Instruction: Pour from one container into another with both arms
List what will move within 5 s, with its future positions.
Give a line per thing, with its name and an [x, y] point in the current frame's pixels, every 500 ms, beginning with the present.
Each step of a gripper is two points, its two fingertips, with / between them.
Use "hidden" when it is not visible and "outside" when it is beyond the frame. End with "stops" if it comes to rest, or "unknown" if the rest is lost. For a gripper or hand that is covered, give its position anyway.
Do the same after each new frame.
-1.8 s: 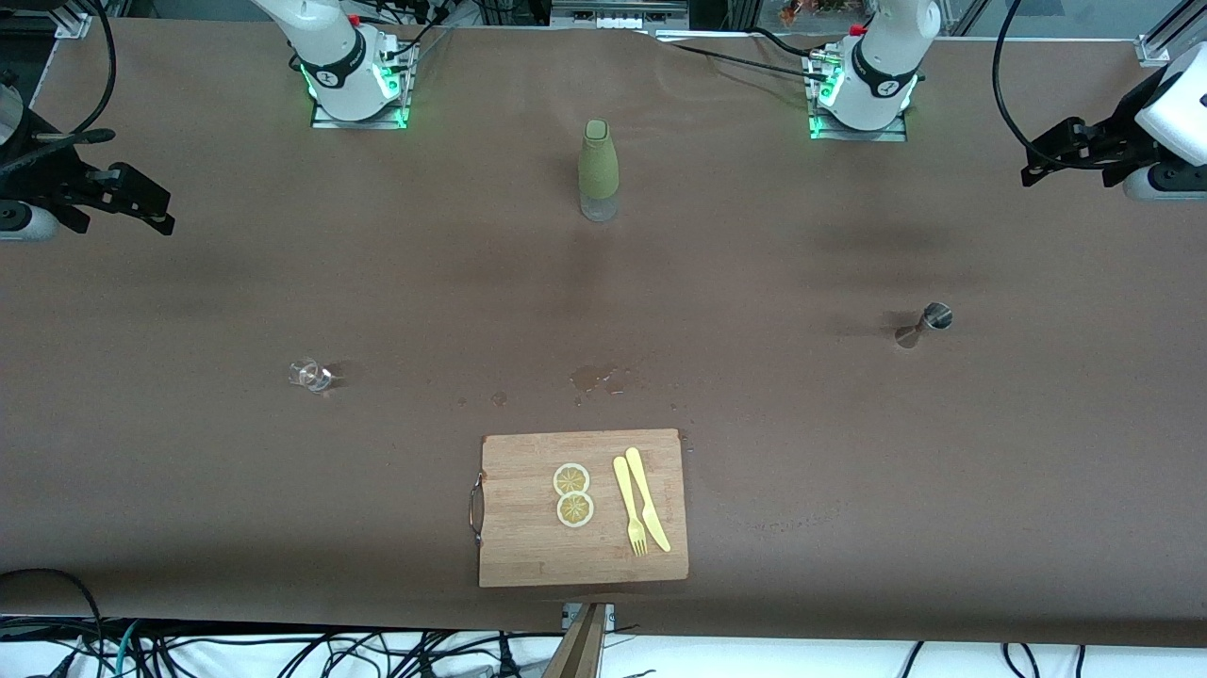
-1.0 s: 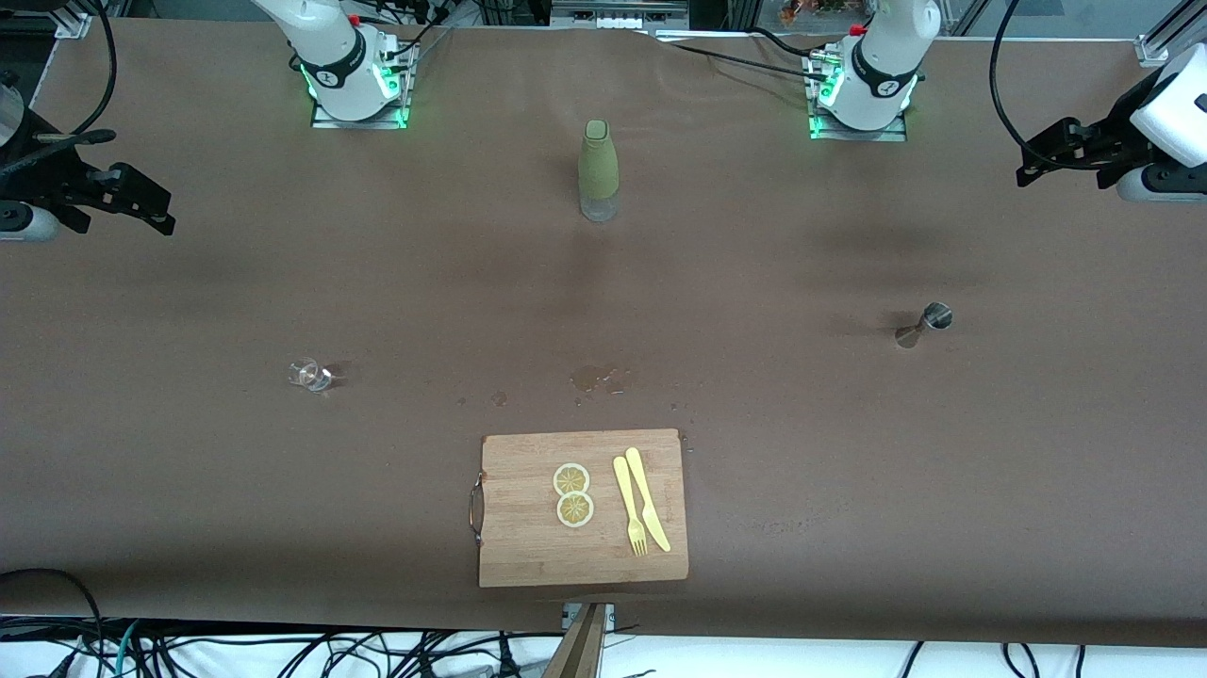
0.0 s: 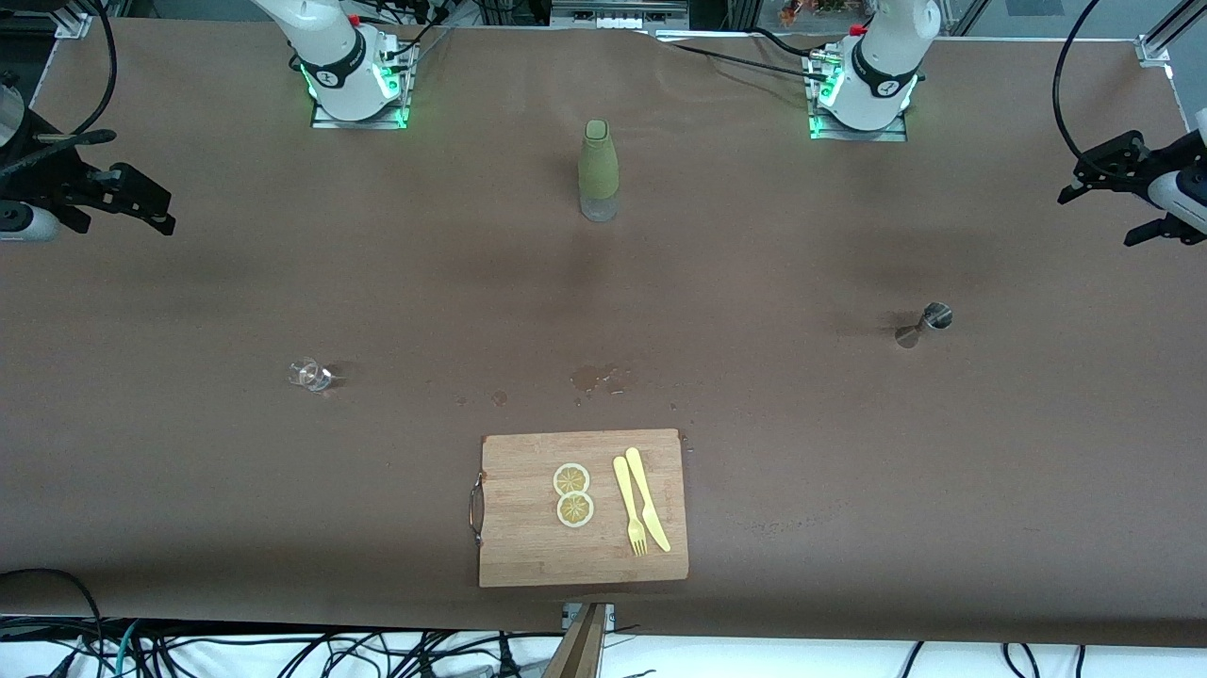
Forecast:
robot's left gripper: [1063, 198]/[1125, 236] [1077, 226]/[1117, 276] [1040, 261]/[1065, 314] [999, 294]/[1016, 346] [968, 304]/[983, 354] [941, 305]/[955, 352] [920, 307]/[933, 354] [894, 308]/[905, 355] [891, 311]/[900, 352] [889, 320]/[894, 345] [889, 331]/[890, 339]
robot's right gripper: [88, 226]/[167, 228] [88, 228]/[168, 226] [105, 229]/[181, 213] [118, 250]/[186, 218] [128, 283]/[180, 238] [141, 313]/[174, 261] [172, 342]/[188, 288] [215, 367]/[226, 313] [247, 389]/[255, 337] [271, 400]/[278, 350] [304, 408]/[309, 359]

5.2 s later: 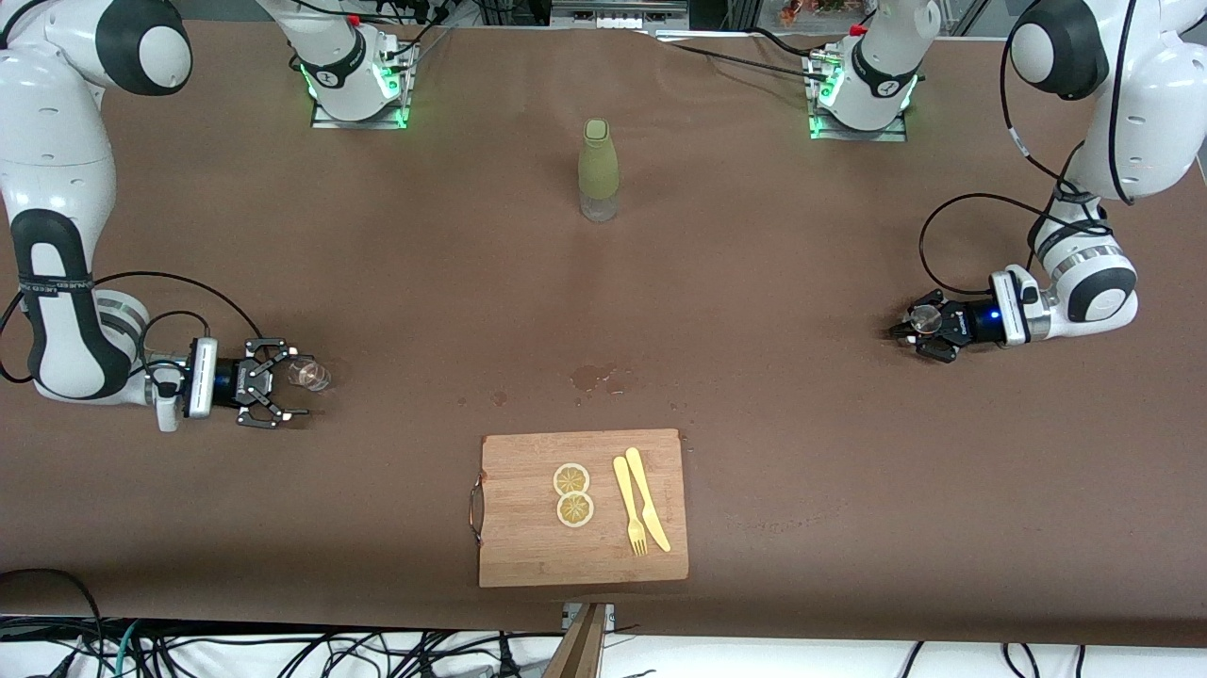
small clear glass cup: [311, 377] [311, 380] [311, 388] [325, 390] [346, 408] [388, 420] [471, 404] [530, 383] [564, 367] hidden hidden
steel jigger: [915, 328] [897, 328] [852, 330] [791, 337] [744, 346] [728, 348] [717, 349] [693, 352] [677, 352] [667, 355] [658, 357]
robot's left gripper: [889, 332]/[890, 336] [870, 332]/[871, 336] [828, 331]/[828, 336] [763, 340]/[763, 344] [717, 349]/[717, 353] [702, 350]/[702, 355] [691, 351]/[691, 356] [669, 356]/[669, 360] [655, 355]/[655, 360] [640, 356]/[640, 361] [635, 360]/[636, 365]
robot's right gripper: [308, 409]/[312, 360] [314, 408]/[317, 363] [321, 399]/[323, 374] [334, 402]/[336, 376] [355, 421]/[356, 394] [399, 432]/[402, 403] [469, 415]/[476, 386] [523, 394]/[533, 365] [550, 377]/[562, 350] [570, 366]/[582, 339] [585, 356]/[597, 330]

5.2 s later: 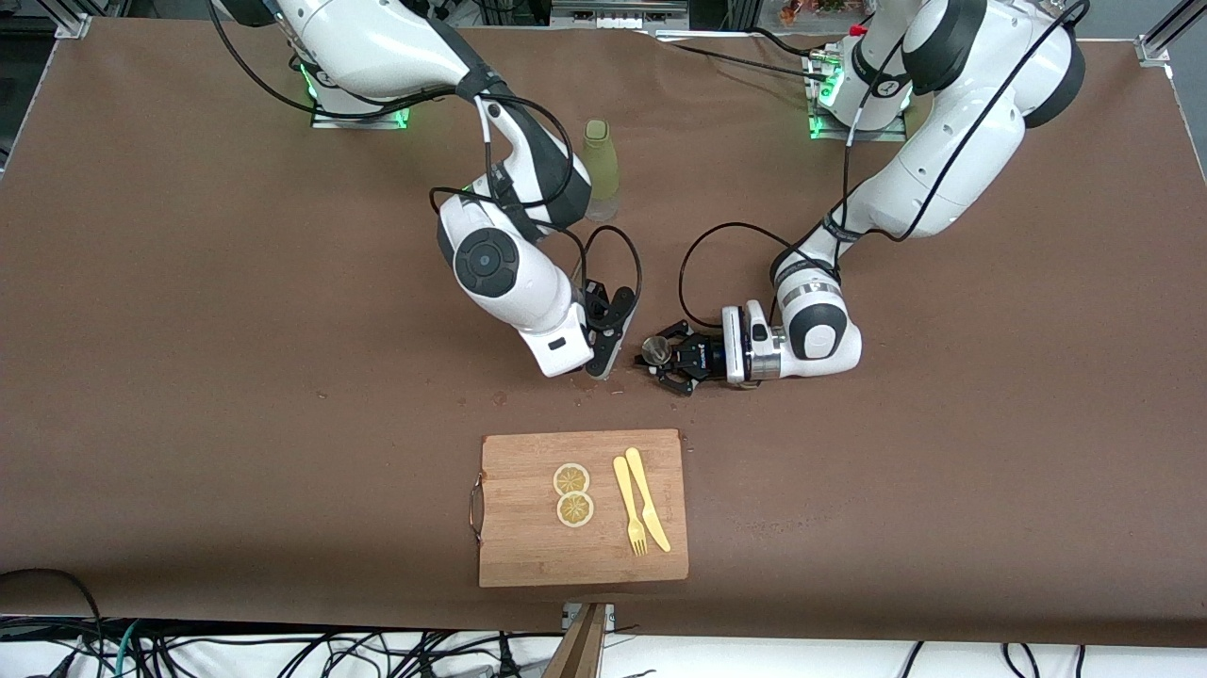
small clear glass cup: hidden hidden [636, 347] [640, 345] [643, 343] [644, 342] [646, 340] [648, 338] [649, 337] [641, 346] [586, 365]
robot's right gripper: [590, 356]/[601, 329] [600, 358]/[611, 332] [595, 362]/[605, 336] [595, 361]/[604, 335] [593, 362]/[601, 337] [594, 362]/[600, 337] [594, 363]/[600, 337] [594, 363]/[599, 338] [597, 364]/[602, 338] [598, 363]/[608, 338] [572, 384]/[586, 358]

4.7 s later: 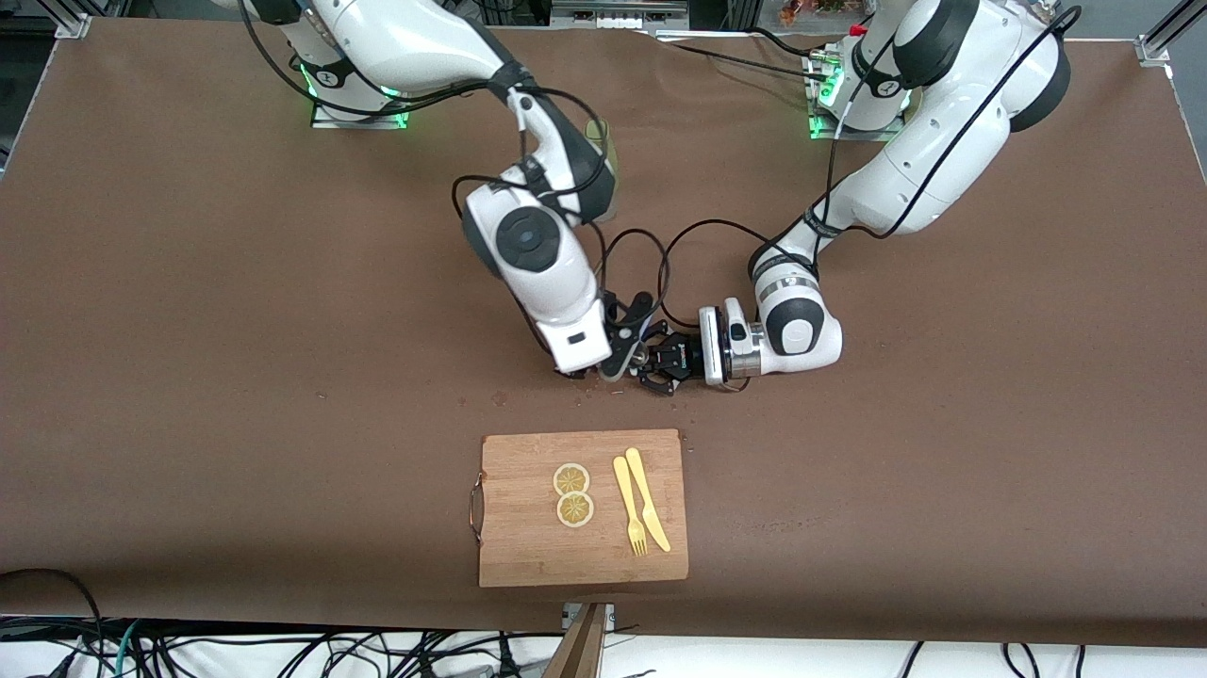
small clear glass cup: [636, 352] [555, 373] [474, 393] [403, 379] [333, 363] [311, 356] [305, 352] stops
steel jigger: [647, 360] [651, 366] [656, 373] [741, 366] [829, 359] [885, 354] [920, 349] stops
robot's left gripper: [614, 363]/[614, 367] [617, 367]/[617, 371] [631, 372]/[632, 377] [706, 374]/[706, 379] [803, 354]/[802, 359] [889, 358]/[889, 363] [893, 352]/[894, 357] [892, 350]/[893, 354] [891, 347]/[892, 351] [894, 341]/[896, 353] [909, 323]/[916, 368]
robot's right gripper: [591, 369]/[604, 344] [550, 396]/[563, 369] [479, 409]/[489, 380] [401, 393]/[405, 364] [333, 381]/[337, 354] [311, 371]/[315, 346] [314, 366]/[317, 342] [292, 374]/[299, 331] [251, 361]/[259, 315] [184, 341]/[195, 290] [154, 322]/[184, 272]

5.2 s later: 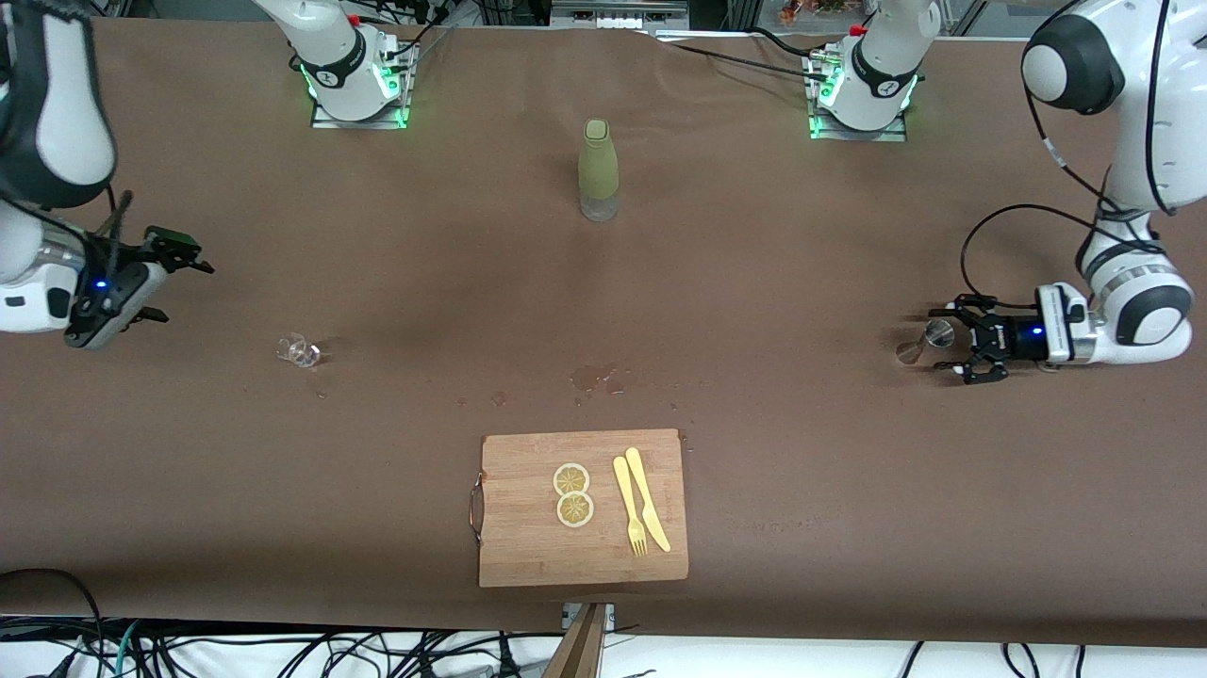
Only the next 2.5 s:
robot's left gripper: [929, 317]/[935, 365] [1014, 300]/[1020, 355] [1067, 270]/[1085, 330] [1046, 221]/[1085, 269] [984, 183]/[1046, 210] [969, 167]/[1043, 181]
robot's right gripper: [163, 315]/[204, 270] [201, 303]/[259, 277] [209, 265]/[276, 262] [114, 186]/[190, 193] [81, 190]/[157, 200] [70, 207]/[143, 218]

